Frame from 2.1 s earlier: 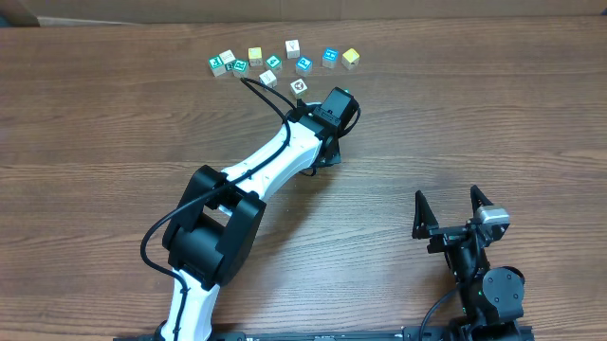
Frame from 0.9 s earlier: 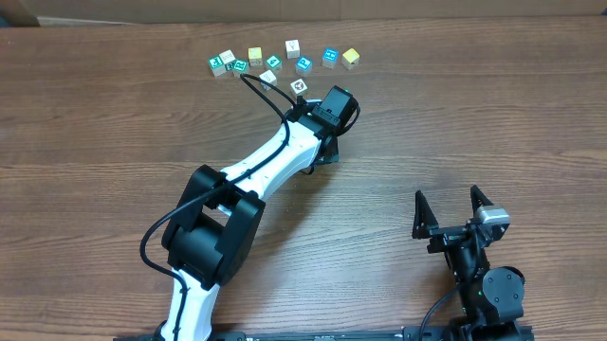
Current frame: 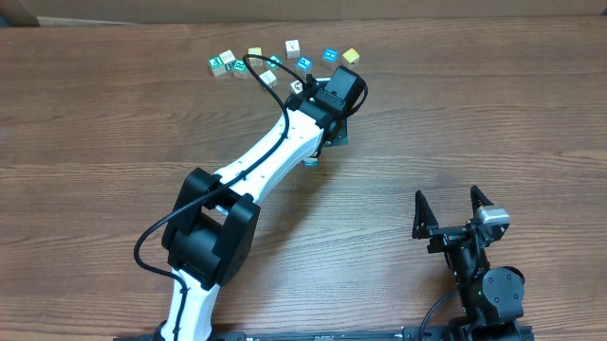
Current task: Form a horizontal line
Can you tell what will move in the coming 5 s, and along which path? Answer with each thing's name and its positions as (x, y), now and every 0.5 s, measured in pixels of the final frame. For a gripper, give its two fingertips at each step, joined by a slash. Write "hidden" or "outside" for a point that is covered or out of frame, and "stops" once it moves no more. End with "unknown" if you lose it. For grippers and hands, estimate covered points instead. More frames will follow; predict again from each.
robot's left gripper: (320, 131)/(320, 131) (323, 138)/(323, 138) (328, 142)/(328, 142) (332, 141)/(332, 141) (326, 147)/(326, 147) (319, 151)/(319, 151) (316, 152)/(316, 152) (314, 155)/(314, 155) stops

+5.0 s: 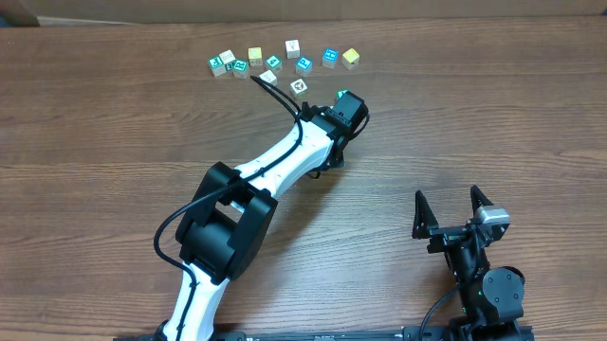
robot's left gripper: (312, 158)/(312, 158) (303, 137)/(303, 137) (298, 133)/(298, 133) (297, 139)/(297, 139) (296, 143)/(296, 143) (296, 143)/(296, 143) (296, 144)/(296, 144) (287, 83)/(290, 83) (219, 25)/(253, 22) (158, 34)/(210, 25) (158, 34)/(210, 25)

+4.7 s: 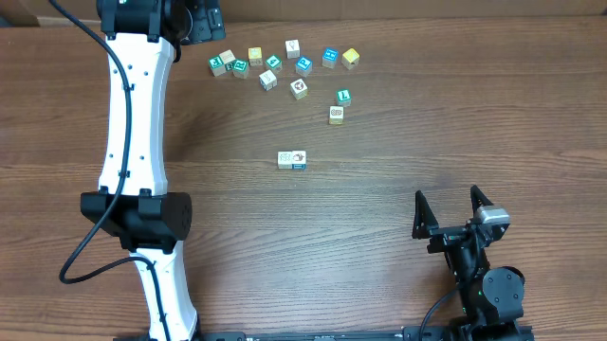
robot's right gripper: (422, 193)/(471, 187) (422, 193)/(471, 187) (422, 193)/(471, 187) (422, 193)/(471, 187) (422, 193)/(471, 187) (422, 192)/(472, 186) (417, 196)/(465, 185) (440, 150)/(499, 140) (412, 81)/(469, 76) (401, 82)/(455, 78) (402, 82)/(455, 78)

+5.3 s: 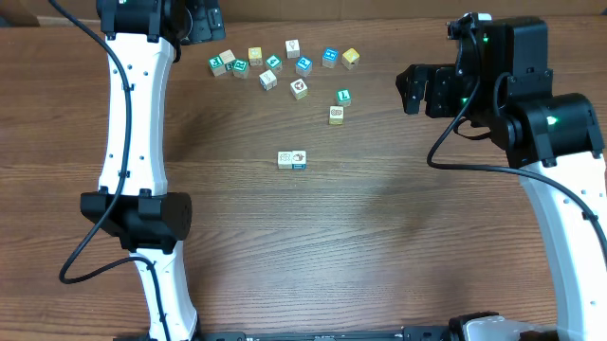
robot's right gripper: (401, 83)/(455, 78) (401, 83)/(455, 78) (401, 83)/(455, 78) (401, 83)/(455, 78) (399, 69)/(445, 67) (382, 85)/(415, 88) (331, 100)/(367, 97) (328, 112)/(359, 108) (334, 118)/(351, 116) (333, 110)/(346, 109) (338, 114)/(348, 113)

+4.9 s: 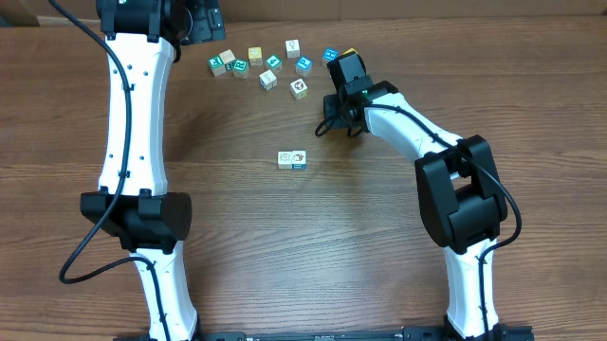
white picture block with yellow side: hidden hidden (329, 141) hidden hidden hidden hidden (324, 159) stops
robot's right gripper: (336, 113)/(346, 112) (347, 109)/(356, 108) (327, 136)/(336, 136) (327, 148)/(336, 148) (328, 153)/(337, 153) (325, 153)/(339, 153) (326, 153)/(334, 153) (317, 147)/(332, 148) (330, 139)/(341, 140) (343, 148)/(343, 148) (336, 157)/(336, 157)

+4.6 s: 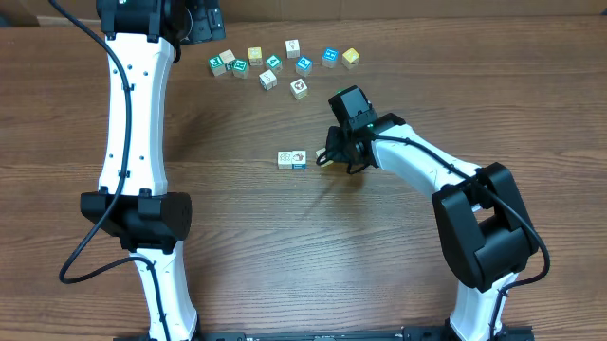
white picture block with yellow side: (324, 157) (323, 158) (322, 159) (319, 159) (314, 160) (312, 160) (311, 160) (311, 160) (311, 160) hidden hidden
robot's right gripper: (340, 150)/(340, 150) (336, 157)/(336, 157) (334, 157)/(337, 157) (334, 157)/(334, 157) (328, 159)/(328, 159) (325, 157)/(325, 157) (337, 168)/(337, 168) (324, 186)/(324, 186) (319, 180)/(319, 180) (316, 175)/(316, 175) (315, 173)/(315, 173)

